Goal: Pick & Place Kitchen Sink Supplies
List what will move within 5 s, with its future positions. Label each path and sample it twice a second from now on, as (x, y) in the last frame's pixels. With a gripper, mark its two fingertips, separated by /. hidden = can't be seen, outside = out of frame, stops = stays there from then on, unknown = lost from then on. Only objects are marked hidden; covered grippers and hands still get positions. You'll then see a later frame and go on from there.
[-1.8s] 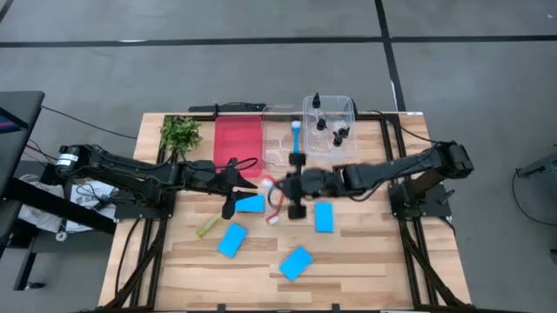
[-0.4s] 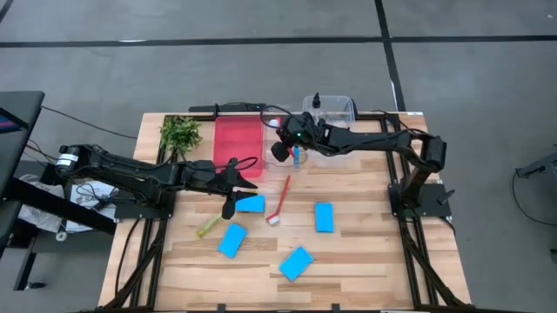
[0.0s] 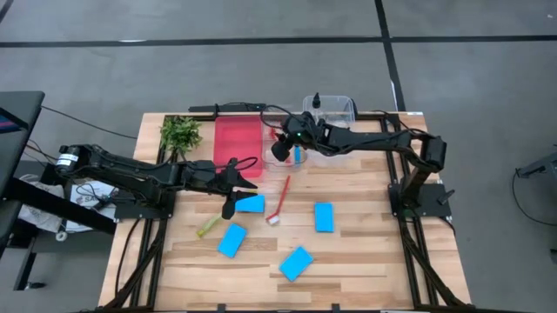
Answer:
left gripper: (258, 187)/(258, 194) (258, 187)/(258, 194) (258, 187)/(258, 194) (257, 187)/(257, 194) (255, 188)/(255, 195) (251, 190)/(250, 196) (246, 191)/(246, 198) stops
right gripper: (282, 130)/(275, 135) (276, 141)/(272, 149) (276, 166)/(277, 176) (281, 193)/(286, 203) (280, 195)/(286, 205) (279, 197)/(286, 206) (279, 198)/(286, 207) (279, 200)/(286, 209) (279, 203)/(286, 210) stops

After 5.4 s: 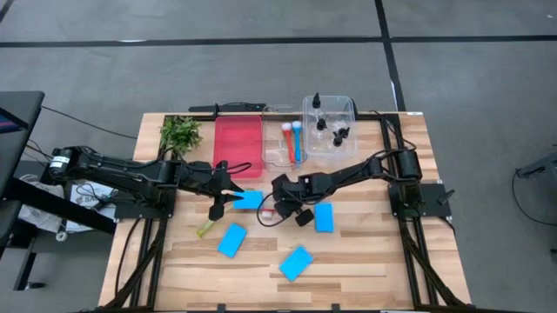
red dish brush: (287, 208) (287, 206) (285, 189) (284, 177) (287, 184) stops
right gripper: (281, 207)/(284, 210) (284, 203)/(286, 207) (285, 187)/(286, 190) (283, 164)/(283, 167) (276, 155)/(276, 158) (287, 175)/(287, 182) (300, 185)/(298, 194) (305, 186)/(303, 196) (308, 188)/(305, 198) stops

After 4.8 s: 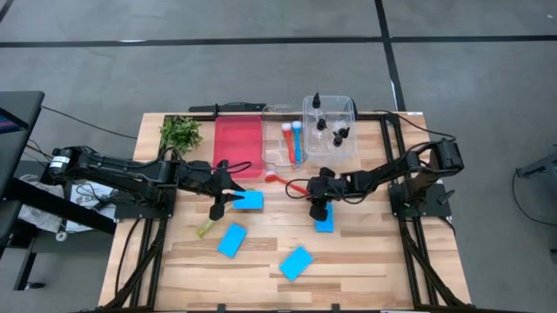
red dish brush: (287, 185) (285, 188) (284, 191) (279, 191) (279, 152) (282, 126) (284, 120) (282, 120) (280, 121) (281, 129) (282, 136)
blue sponge: (248, 200) (248, 200) (248, 202) (246, 211) stops
right gripper: (308, 190)/(305, 198) (305, 192)/(305, 196) (305, 195)/(304, 198) (302, 197)/(301, 200) (296, 168)/(295, 171) (293, 146)/(291, 148) (292, 140)/(290, 141) (293, 138)/(290, 140) (293, 136)/(290, 139) stops

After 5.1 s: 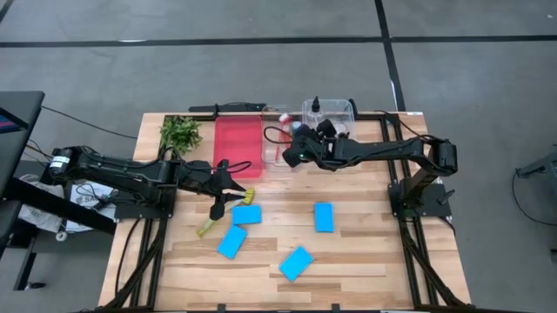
red dish brush: (282, 137) (270, 141) stops
green and white dish brush: (226, 212) (226, 212) (226, 212) (226, 212) (226, 212) (226, 212) (228, 210) (245, 191) (261, 139) (285, 120) (285, 120)
left gripper: (246, 190)/(245, 197) (246, 190)/(245, 197) (247, 190)/(246, 197) (238, 198)/(238, 204) (229, 206)/(230, 211) (219, 214)/(222, 218) (221, 212)/(224, 216) (243, 191)/(245, 196) (262, 143)/(262, 147) (286, 125)/(285, 128) (285, 123)/(284, 126)
right gripper: (293, 133)/(286, 141) (293, 149)/(287, 155) (306, 189)/(303, 194) (310, 192)/(307, 197) (314, 196)/(311, 201) (319, 200)/(315, 204) (319, 199)/(315, 204) (319, 199)/(315, 204) (321, 195)/(318, 201) stops

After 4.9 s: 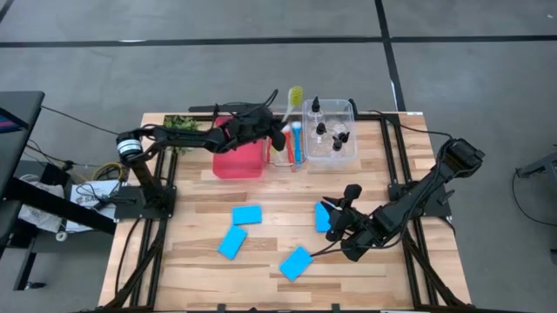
green and white dish brush: (285, 120) (285, 121) (283, 125) (280, 130) (278, 135) stops
left gripper: (285, 123)/(284, 126) (285, 124)/(284, 128) (284, 123)/(284, 128) (282, 121)/(285, 127) (281, 119)/(285, 127) (272, 140)/(275, 148) (260, 166)/(261, 175) (243, 190)/(242, 199) (244, 206)/(242, 215) (247, 210)/(246, 218) (247, 212)/(246, 222)
right gripper: (323, 197)/(320, 202) (323, 197)/(320, 202) (323, 197)/(320, 202) (323, 197)/(320, 202) (323, 197)/(320, 203) (322, 208)/(320, 213) (321, 221)/(319, 226) (306, 232)/(306, 235) (308, 196)/(308, 197) (324, 192)/(324, 194) (326, 191)/(326, 194)

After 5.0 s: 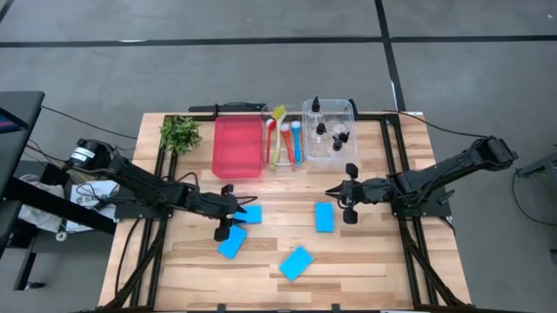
blue sponge: (232, 242) (232, 242) (232, 242) (236, 248) (237, 245) (238, 243) (239, 241) (238, 242) (239, 247) (240, 219) (240, 182)
left gripper: (247, 212)/(246, 222) (238, 230)/(234, 242) (229, 241)/(224, 253) (231, 247)/(225, 258) (233, 246)/(227, 257) (234, 245)/(229, 256) (236, 244)/(231, 255) (232, 243)/(228, 254) (233, 243)/(229, 256) (233, 218)/(233, 229) (233, 187)/(238, 195)

